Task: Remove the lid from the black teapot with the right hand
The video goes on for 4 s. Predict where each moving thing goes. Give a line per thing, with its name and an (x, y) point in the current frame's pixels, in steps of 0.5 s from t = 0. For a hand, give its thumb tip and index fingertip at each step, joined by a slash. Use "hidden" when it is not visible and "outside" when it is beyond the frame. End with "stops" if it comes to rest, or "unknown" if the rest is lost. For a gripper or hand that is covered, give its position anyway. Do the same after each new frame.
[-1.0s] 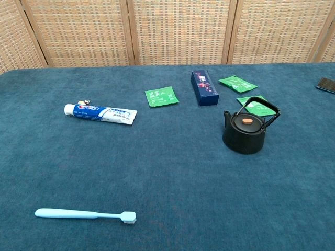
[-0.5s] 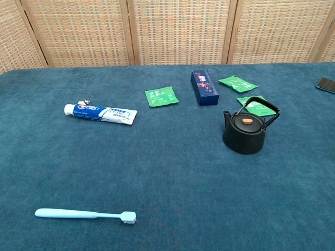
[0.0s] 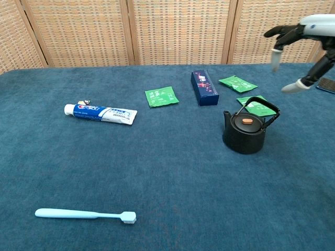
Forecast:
black teapot lid with orange knob: (247, 123) (247, 123) (247, 123) (247, 123) (247, 123) (245, 119) (233, 98) (201, 128) (198, 148)
right robot hand: (283, 90)/(274, 71) (239, 108)/(234, 98) (243, 119)/(238, 110) (247, 124)/(243, 116) (247, 124)/(245, 118) (245, 118)/(242, 113) (233, 97)/(229, 92) (201, 127)/(197, 121) (199, 150)/(192, 141)

